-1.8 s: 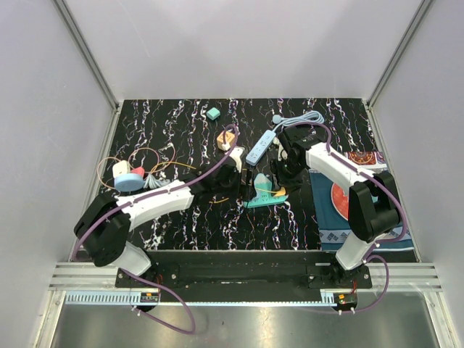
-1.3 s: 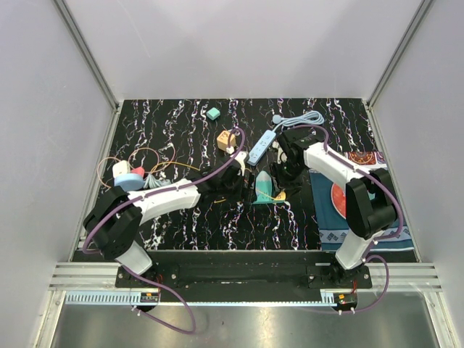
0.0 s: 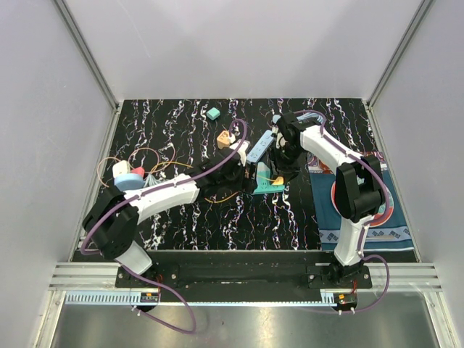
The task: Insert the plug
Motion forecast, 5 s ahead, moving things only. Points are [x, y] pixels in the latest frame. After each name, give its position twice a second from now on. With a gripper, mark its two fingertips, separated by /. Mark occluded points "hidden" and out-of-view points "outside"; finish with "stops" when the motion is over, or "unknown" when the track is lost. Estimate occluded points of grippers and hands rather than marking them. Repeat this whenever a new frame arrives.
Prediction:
yellow plug: [278, 180] [275, 179] [275, 184] [275, 186] [274, 186] [273, 187] [271, 188] [268, 189] hidden hidden hidden
left gripper: [251, 193]/[253, 165] [230, 200]/[234, 181] [240, 199]/[228, 176] [250, 194]/[233, 173] [258, 194]/[241, 177] [262, 194]/[248, 180] [262, 194]/[251, 182] [262, 194]/[254, 183] [261, 194]/[253, 182] [260, 194]/[251, 180] [253, 199]/[239, 173]
right gripper: [275, 176]/[285, 181] [273, 175]/[282, 181] [270, 179]/[279, 185] [270, 181]/[280, 187] [270, 182]/[279, 188] [269, 182]/[277, 189] [269, 182]/[274, 192] [269, 181]/[271, 194] [266, 179]/[269, 193] [263, 177]/[266, 192] [262, 176]/[267, 191]

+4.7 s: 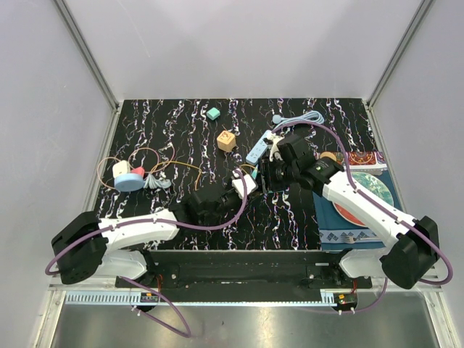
teal triangular power strip: [263, 182] [263, 182] [263, 182] [263, 182] [264, 182] [265, 182] [264, 181] [261, 180] [258, 176] [252, 170] [249, 168]
light blue power strip: [260, 147] [260, 147] [260, 147] [260, 147] [260, 147] [260, 147] [260, 147] [260, 146] [257, 144] [253, 141] [251, 140]
left gripper: [260, 194]/[250, 180] [250, 198]/[241, 174] [246, 195]/[251, 175] [248, 193]/[251, 169] [251, 193]/[254, 168] [252, 193]/[254, 168] [251, 192]/[254, 167] [248, 191]/[251, 165] [245, 190]/[247, 163] [240, 188]/[242, 163] [234, 186]/[235, 162]
right gripper: [262, 176]/[265, 192] [264, 174]/[269, 190] [270, 169]/[274, 186] [270, 169]/[274, 187] [271, 169]/[275, 187] [272, 169]/[275, 187] [271, 169]/[274, 187] [269, 167]/[273, 184] [265, 162]/[268, 179] [258, 155]/[261, 172] [254, 153]/[258, 169]

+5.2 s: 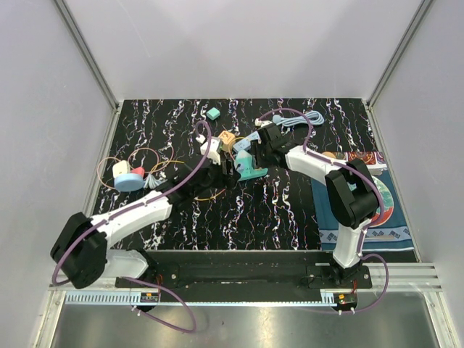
teal triangular power strip: [248, 167] [246, 181] [246, 183] [246, 183] [246, 183] [246, 183] [244, 182] [244, 183] [243, 186] [223, 179] [198, 168]
yellow plug: [257, 165] [258, 177] [258, 180] hidden hidden hidden hidden hidden [255, 179] hidden hidden
left gripper: [232, 186]/[231, 162] [222, 186]/[219, 161] [220, 188]/[217, 165] [225, 191]/[224, 166] [235, 190]/[236, 163] [237, 191]/[238, 165] [235, 192]/[237, 166] [229, 187]/[229, 160] [206, 185]/[203, 158] [183, 191]/[179, 165] [177, 194]/[174, 169]
right gripper: [253, 153]/[257, 168] [255, 163]/[259, 181] [256, 166]/[259, 187] [255, 165]/[258, 187] [254, 165]/[257, 186] [254, 164]/[258, 185] [251, 162]/[255, 182] [250, 161]/[254, 183] [249, 165]/[253, 189] [222, 162]/[227, 188] [202, 143]/[207, 170]

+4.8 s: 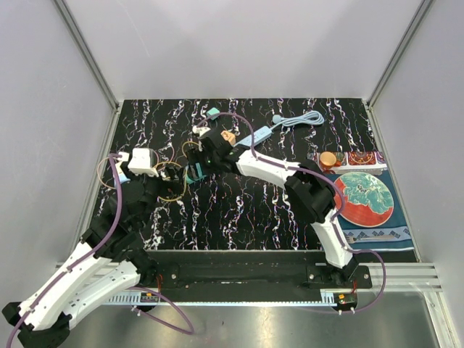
light blue power strip: [252, 139] hidden [252, 142] [254, 145] [263, 154] [264, 156] [269, 174] [270, 206] stops
left gripper: [178, 193]/[175, 167] [175, 196]/[172, 173] [172, 198]/[170, 176] [170, 196]/[169, 174] [171, 197]/[169, 174] [173, 197]/[171, 174] [176, 196]/[175, 173] [192, 182]/[195, 156] [210, 135]/[214, 108] [213, 116]/[212, 91] [215, 100]/[198, 86]
right gripper: [190, 152]/[195, 179] [222, 130]/[227, 155] [239, 116]/[242, 135] [241, 125]/[247, 142] [254, 153]/[270, 157] [255, 154]/[271, 159] [262, 170]/[276, 175] [263, 189]/[276, 204] [262, 173]/[266, 201] [258, 174]/[263, 201] [254, 176]/[260, 204]

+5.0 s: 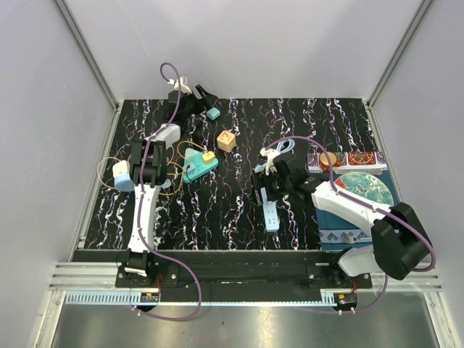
small teal plug adapter: [213, 114] [218, 114] [234, 115] [241, 116] [241, 116] [241, 116] [241, 116] [241, 116] [241, 116] [234, 121] [227, 124]
orange cube socket: [226, 141] [227, 142] [231, 147] [234, 153] stops
left gripper: [215, 100]/[198, 86] [219, 107]/[197, 94] [236, 126]/[216, 110] [240, 138]/[218, 117] [230, 118]/[204, 95] [201, 141]/[186, 118] [179, 164]/[178, 136] [178, 165]/[177, 136] [177, 165]/[176, 137] stops
right gripper: [254, 176]/[260, 204] [253, 176]/[259, 205] [254, 176]/[260, 204] [260, 153]/[262, 180] [249, 125]/[255, 149] [242, 115]/[251, 133] [238, 114]/[249, 130] [239, 103]/[244, 120] [253, 95]/[247, 116] [241, 106]/[243, 124] [230, 114]/[228, 131]

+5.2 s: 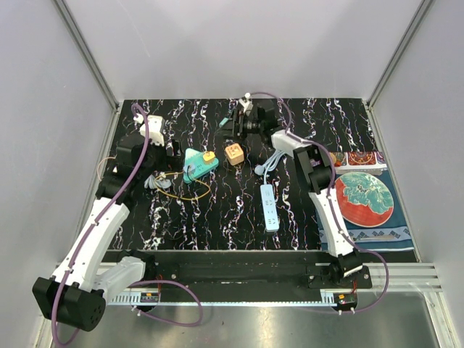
small teal plug adapter: [226, 124] [226, 124] [226, 124] [222, 129] [213, 146] [209, 156] [209, 156] hidden hidden [236, 150] [242, 163]
left gripper: [178, 167]/[175, 141] [178, 167]/[175, 141] [178, 167]/[175, 141] [178, 170]/[175, 142] [178, 171]/[174, 144] [186, 156]/[186, 130] [205, 147]/[213, 127] [207, 152]/[218, 147] [215, 154]/[226, 150] [228, 154]/[238, 145] [236, 170]/[246, 156]
right gripper: [228, 115]/[221, 133] [232, 107]/[239, 124] [228, 107]/[236, 126] [219, 114]/[231, 129] [211, 125]/[225, 137] [238, 128]/[251, 138] [264, 145]/[269, 161] [270, 153]/[273, 172] [265, 159]/[273, 177] [259, 166]/[271, 183] [250, 173]/[264, 191]

